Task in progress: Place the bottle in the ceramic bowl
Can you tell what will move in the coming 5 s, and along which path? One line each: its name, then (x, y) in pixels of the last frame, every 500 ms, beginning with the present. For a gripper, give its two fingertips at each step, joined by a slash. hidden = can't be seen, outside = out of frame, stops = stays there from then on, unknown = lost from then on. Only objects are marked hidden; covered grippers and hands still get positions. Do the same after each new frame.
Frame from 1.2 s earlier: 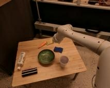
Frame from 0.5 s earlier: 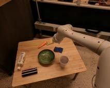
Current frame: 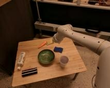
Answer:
robot's right gripper: (47, 45)/(57, 43) (47, 45)/(57, 43) (47, 45)/(57, 43) (41, 43)/(51, 40) (29, 44)/(40, 40) (20, 49)/(31, 44) (20, 48)/(31, 44) (15, 51)/(27, 46) (13, 53)/(26, 49) (14, 55)/(26, 51) (13, 59)/(25, 55)

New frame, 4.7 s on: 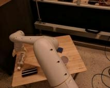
clear plastic bottle with white cap: (21, 60) (21, 60) (21, 60) (24, 58) (25, 51) (34, 46) (40, 51) (46, 55) (47, 57) stops
robot's right gripper: (14, 57)/(25, 53) (15, 59)/(25, 56) (19, 58)/(22, 57) (23, 55)/(24, 54) (27, 47)/(28, 46) (36, 43)/(36, 43) (40, 47)/(43, 47) (43, 52)/(52, 52) stops

